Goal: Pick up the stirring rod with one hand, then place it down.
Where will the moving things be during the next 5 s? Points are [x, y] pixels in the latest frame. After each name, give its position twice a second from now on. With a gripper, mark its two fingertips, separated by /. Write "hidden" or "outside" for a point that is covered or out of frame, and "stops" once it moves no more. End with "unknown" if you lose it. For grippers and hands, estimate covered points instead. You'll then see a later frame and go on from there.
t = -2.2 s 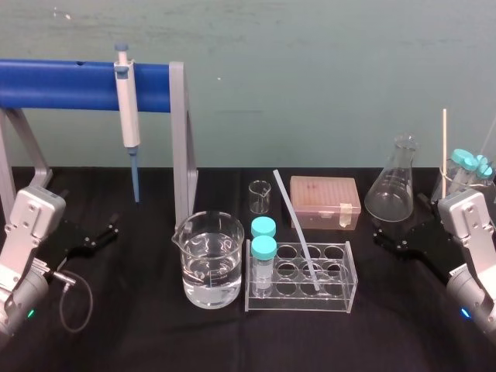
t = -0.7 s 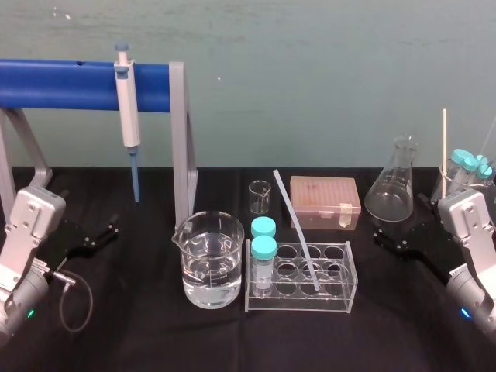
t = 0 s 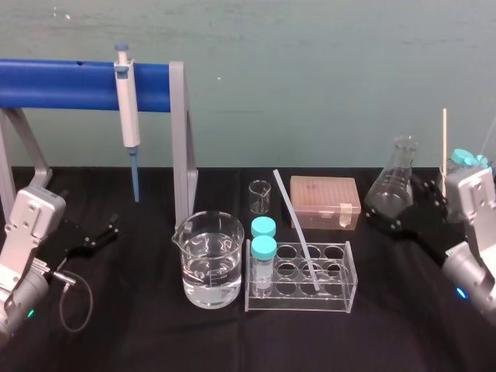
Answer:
translucent white stirring rod: [298, 230] [298, 230] [298, 230] [298, 230] [298, 230] [298, 230] [304, 211] [317, 176] [330, 141] [339, 122] [344, 117]
robot's right gripper: [364, 200]/[407, 179] [295, 169]/[331, 154] [258, 186]/[292, 170] [254, 202]/[288, 185] [255, 200]/[287, 184] [263, 195]/[279, 187] [272, 192]/[275, 190] [279, 169]/[283, 166] [313, 103]/[317, 101] [332, 72]/[337, 70] [333, 72]/[337, 70]

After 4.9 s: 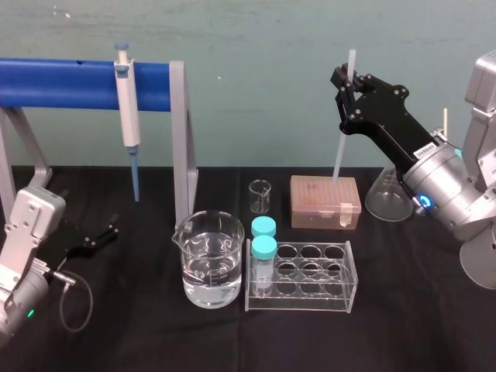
translucent white stirring rod: [344, 116] [342, 120] [341, 123] [341, 124] [339, 125] [334, 141] [327, 166] [319, 188] [314, 205] [313, 213] [311, 219]
robot's right gripper: [333, 71]/[337, 70] [330, 76]/[334, 74] [329, 79]/[333, 77] [328, 80]/[332, 78] [327, 81]/[331, 79] [322, 86]/[326, 84] [317, 122]/[320, 119] [302, 152]/[305, 150] [299, 166]/[302, 164] [298, 181]/[301, 179] [297, 188]/[300, 186]

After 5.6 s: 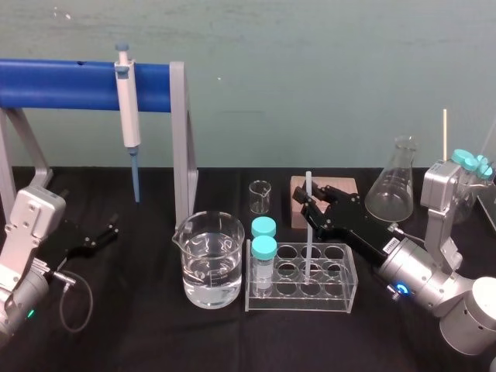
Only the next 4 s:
translucent white stirring rod: [309, 227] [306, 228] [302, 229] stops
robot's right gripper: [293, 190]/[301, 185] [285, 194]/[306, 179] [312, 174]/[350, 158] [361, 215]/[403, 208] [361, 212]/[404, 205] stops

